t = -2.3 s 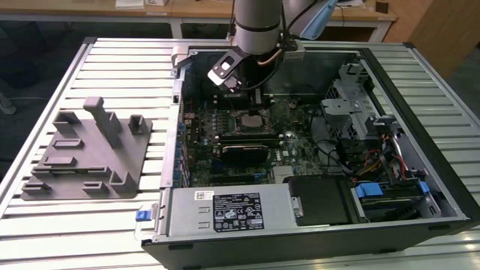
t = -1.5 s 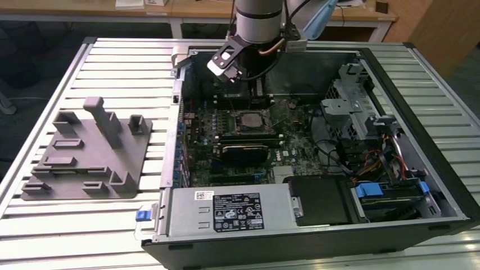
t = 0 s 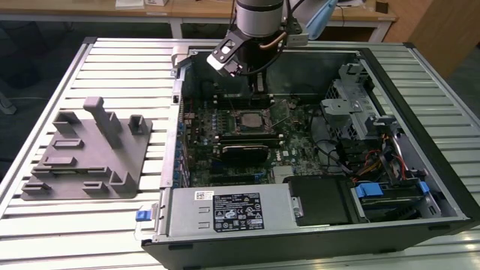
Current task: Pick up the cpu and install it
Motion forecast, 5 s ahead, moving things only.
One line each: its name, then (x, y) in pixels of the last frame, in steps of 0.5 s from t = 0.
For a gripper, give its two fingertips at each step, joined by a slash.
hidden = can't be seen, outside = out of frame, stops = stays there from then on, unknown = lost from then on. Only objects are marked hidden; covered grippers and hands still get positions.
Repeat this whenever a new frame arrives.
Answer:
gripper: (255, 104)/(255, 104) (255, 103)/(255, 103) (255, 101)/(255, 101) (255, 100)/(255, 100) (255, 99)/(255, 99) (255, 99)/(255, 99) (257, 99)/(257, 99) (259, 99)/(259, 99) (261, 99)/(261, 99) stops

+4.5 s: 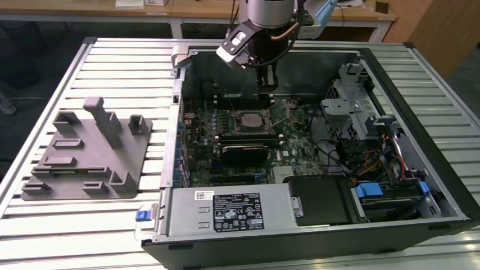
gripper: (263, 99)/(263, 99) (265, 99)/(265, 99) (267, 99)/(267, 99) (270, 99)/(270, 99) (273, 99)/(273, 99) (277, 99)/(277, 99) (281, 99)/(281, 99) (285, 99)/(285, 99) (289, 99)/(289, 99) (293, 99)/(293, 99) (296, 99)/(296, 99)

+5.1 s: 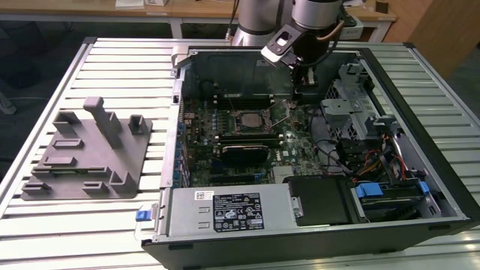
metal CPU socket load plate: (278, 113) (278, 113) (278, 113) (278, 113) (278, 113) (278, 113) (278, 113) (278, 112) (277, 112) (273, 111) (267, 110)
gripper: (296, 99)/(296, 99) (296, 100)/(296, 99) (297, 101)/(297, 101) (299, 103)/(299, 103) (300, 105)/(300, 105) (300, 108)/(300, 108) (299, 109)/(299, 109) (298, 109)/(298, 109) (293, 110)/(293, 109) (286, 110)/(285, 109) (277, 110)/(277, 110)

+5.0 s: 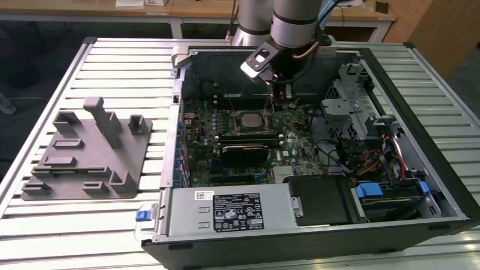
metal CPU socket load plate: (267, 110) (258, 116) (253, 120) stops
gripper: (277, 110)/(277, 110) (272, 110)/(272, 110) (269, 110)/(269, 110) (269, 110)/(269, 110) (267, 110)/(267, 110) (266, 111)/(266, 111) (262, 112)/(262, 112) (259, 113)/(259, 113) stops

